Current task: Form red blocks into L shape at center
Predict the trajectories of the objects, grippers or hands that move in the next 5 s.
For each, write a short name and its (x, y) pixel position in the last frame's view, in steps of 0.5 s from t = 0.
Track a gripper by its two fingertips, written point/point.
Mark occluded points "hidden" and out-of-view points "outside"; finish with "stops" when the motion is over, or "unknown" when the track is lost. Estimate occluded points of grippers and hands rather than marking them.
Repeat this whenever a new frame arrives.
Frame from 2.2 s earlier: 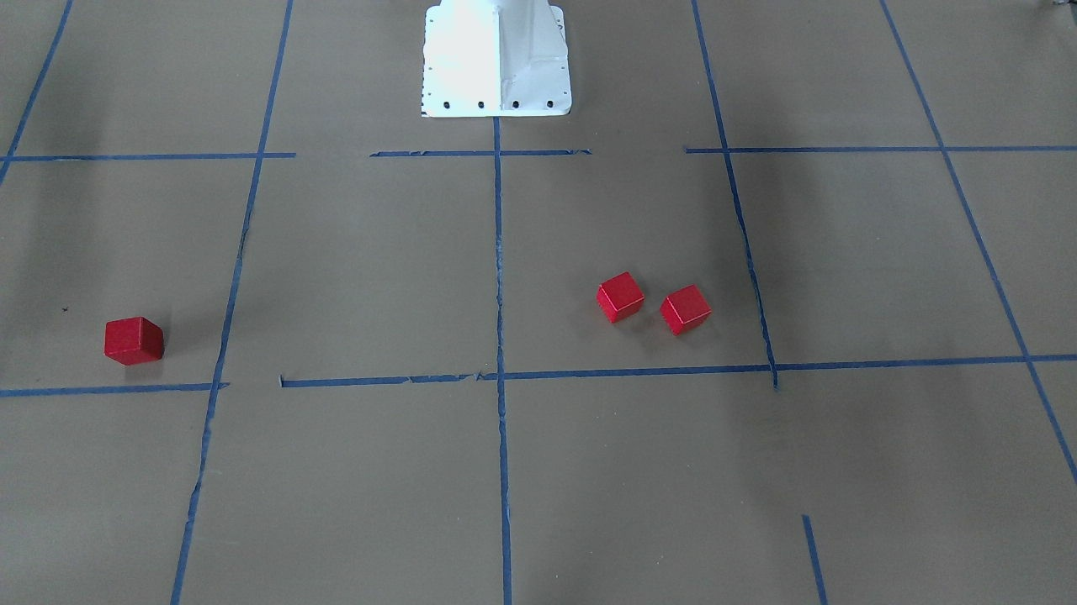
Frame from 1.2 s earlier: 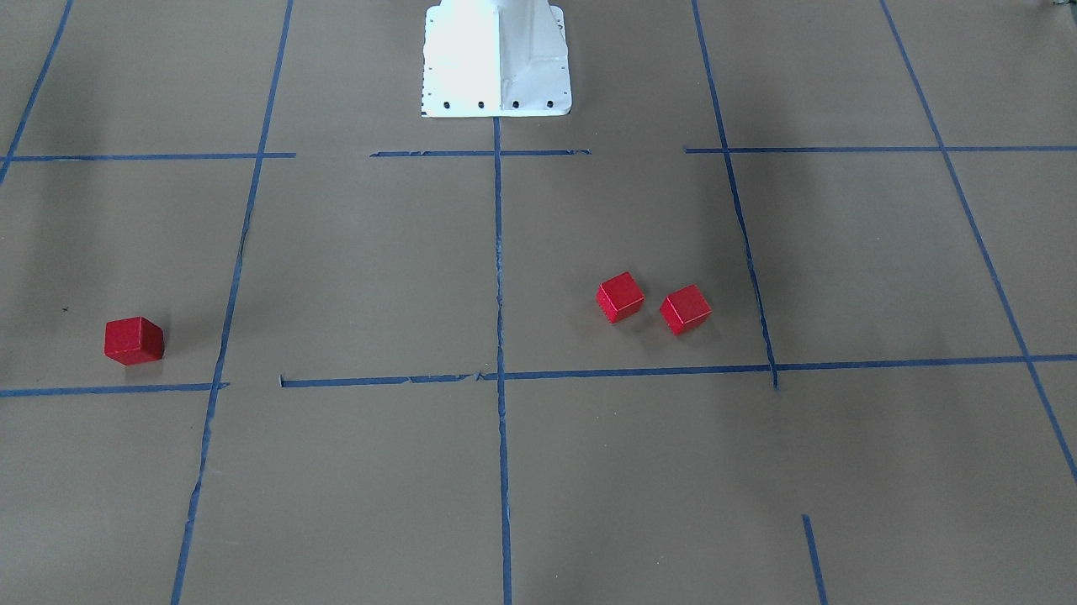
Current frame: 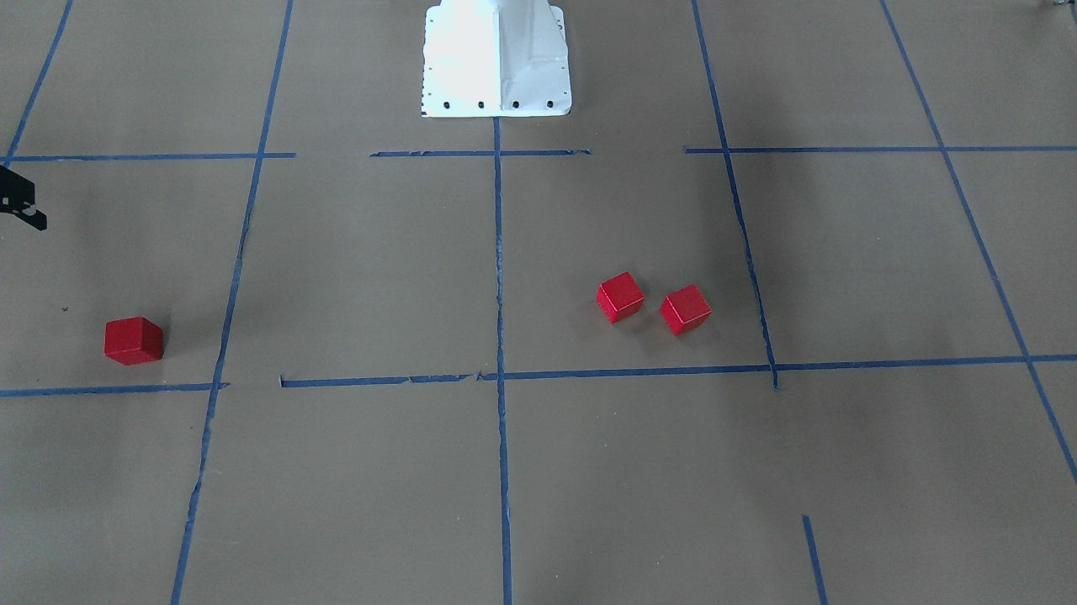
red cube: (135, 339) (135, 339) (135, 339) (135, 339) (133, 341) (160, 332) (261, 290) (380, 240) (473, 205) (495, 212) (496, 217)
robot's right gripper: (40, 229)/outside (130, 288)/(60, 303) (160, 322)/(92, 335) (155, 333)/(87, 343) (157, 340)/(97, 349) (158, 340)/(118, 348) (292, 286)/(256, 294) (431, 232)/(398, 237) (493, 207)/(460, 209) (515, 218)/(483, 218) (514, 227)/(482, 227)

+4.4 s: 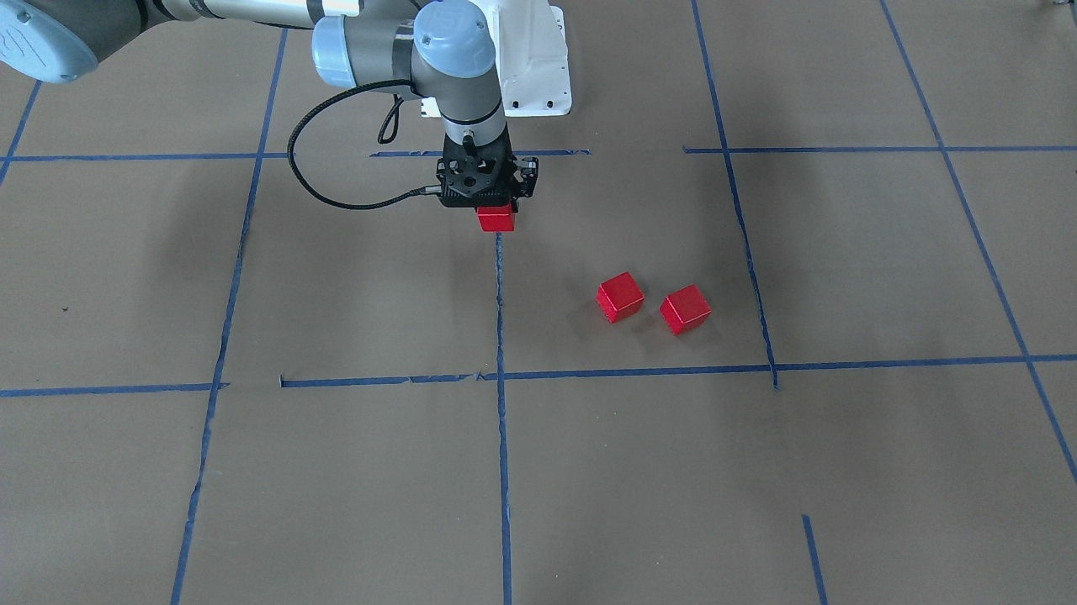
robot's left gripper: outside outside outside outside outside outside (1006, 199)/(951, 201) (781, 226)/(728, 238) (701, 277)/(648, 294) (662, 279)/(612, 299) (652, 284)/(601, 306)
robot's right gripper: (513, 215)/(480, 216) (514, 225)/(482, 225) (514, 231)/(482, 230) (514, 231)/(482, 230) (526, 228)/(472, 226) (527, 210)/(469, 212) (445, 197)/(383, 200) (365, 203)/(301, 209) (348, 205)/(283, 210) stops

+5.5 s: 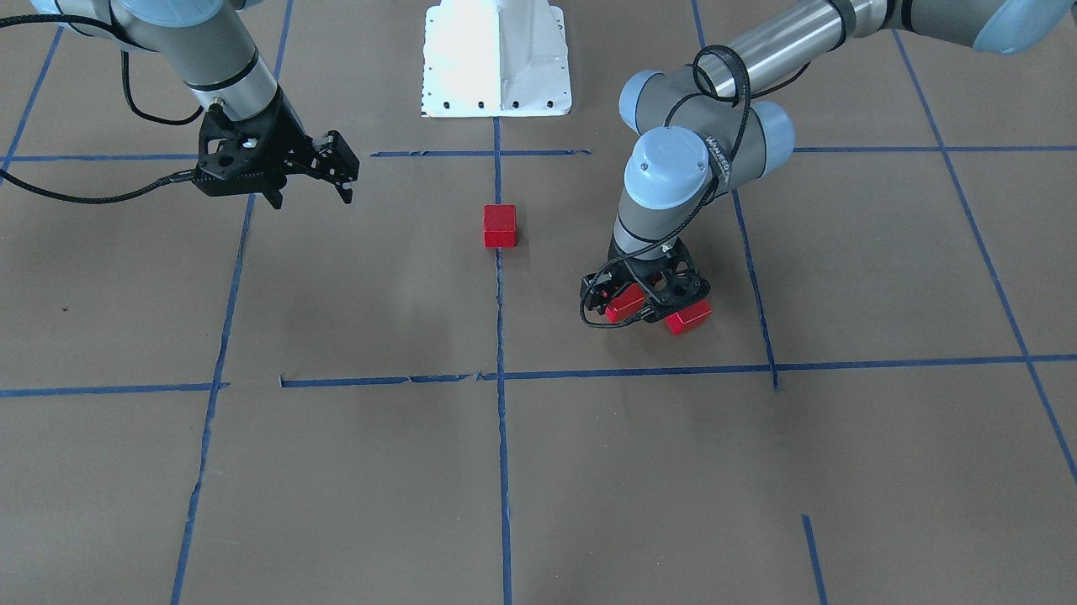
red cube: (624, 299) (582, 287) (540, 274) (510, 265) (506, 264) (501, 263) (499, 260) (498, 256) (497, 252) (502, 249) (505, 248)
robot's left gripper: (647, 288)/(601, 309) (625, 294)/(596, 307) (570, 288)/(535, 294) (520, 266)/(485, 269) (511, 269)/(477, 271) (513, 265)/(479, 268) (518, 261)/(485, 264) (514, 254)/(481, 256) (514, 253)/(481, 255) (516, 252)/(483, 254) (524, 251)/(491, 253)
robot's right gripper: (347, 202)/(282, 208) (346, 203)/(281, 209) (337, 207)/(271, 213) (338, 211)/(271, 215) (331, 210)/(265, 215) (304, 217)/(237, 221) (275, 223)/(206, 227) stops

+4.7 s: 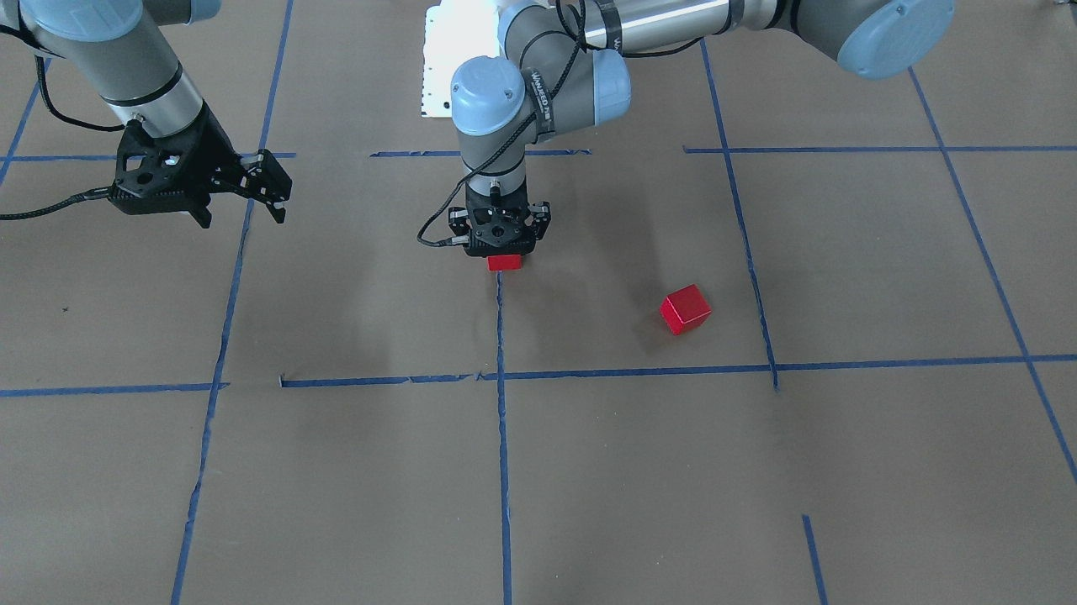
red cube: (685, 309) (685, 309) (685, 309) (685, 309) (685, 309) (685, 309) (685, 309) (686, 309) (687, 309) (678, 303) (642, 280)
robot's left gripper: (520, 252)/(487, 254) (523, 251)/(491, 253) (521, 249)/(488, 251) (530, 243)/(475, 245) (550, 238)/(490, 238) (660, 275)/(600, 288) (746, 291)/(693, 314) (722, 305)/(676, 330) (708, 298)/(665, 320) (703, 306)/(676, 320) (681, 284)/(662, 307)

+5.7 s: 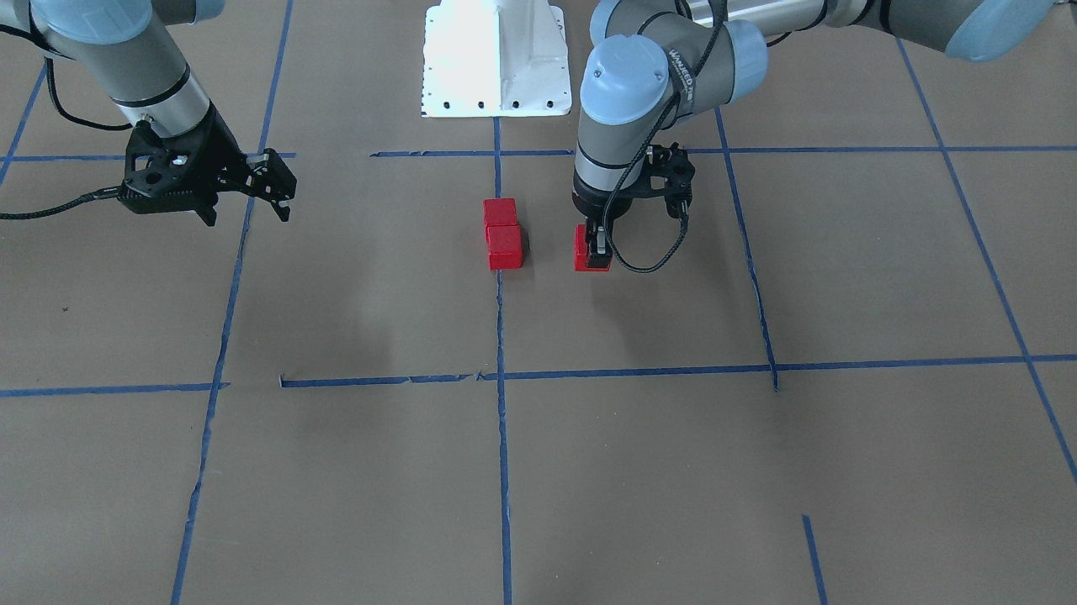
red cube: (592, 249) (573, 242) (553, 235) (540, 233) (539, 240) stops
robot's left gripper: (592, 234)/(593, 264) (557, 220)/(562, 250) (546, 217)/(552, 246) (535, 223)/(542, 251) (535, 229)/(542, 257) (533, 224)/(541, 261) (530, 214)/(540, 262) (560, 196)/(569, 248) (664, 212)/(651, 264) (813, 230)/(776, 271) (953, 228)/(897, 251)
robot's right gripper: (283, 220)/(215, 225) (283, 219)/(215, 224) (284, 219)/(215, 224) (284, 220)/(215, 224) (283, 220)/(215, 224) (283, 219)/(215, 224) (284, 219)/(216, 223) (283, 217)/(215, 222) (250, 223)/(180, 228) (172, 247)/(98, 250) (83, 247)/(8, 249)

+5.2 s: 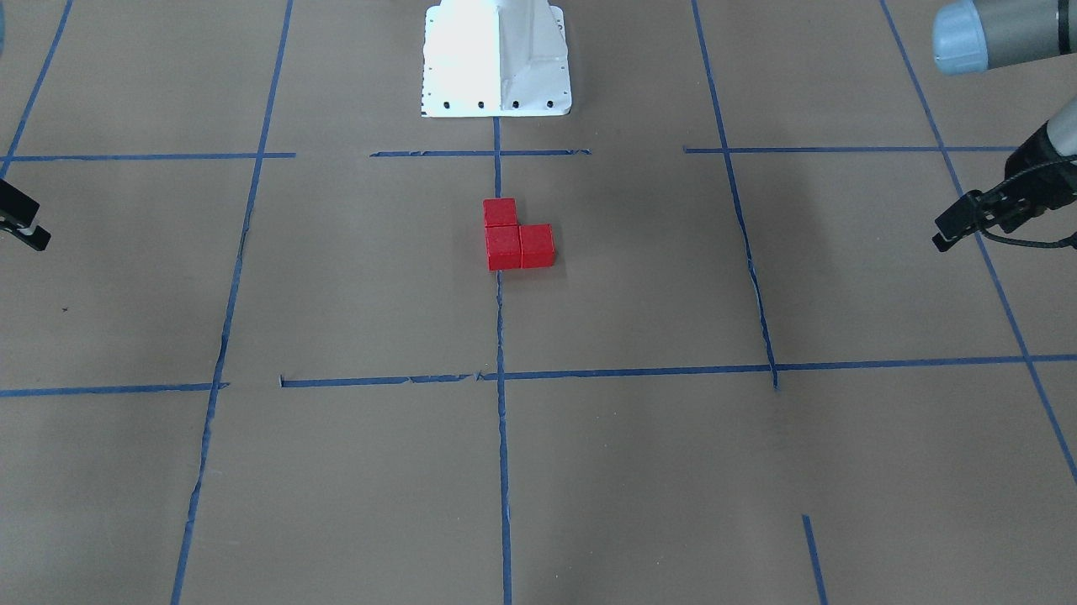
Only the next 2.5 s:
robot's left gripper: (998, 227)/(937, 245) outside/(1061, 234) outside outside outside outside
robot's right gripper: (41, 243)/outside outside outside outside outside outside

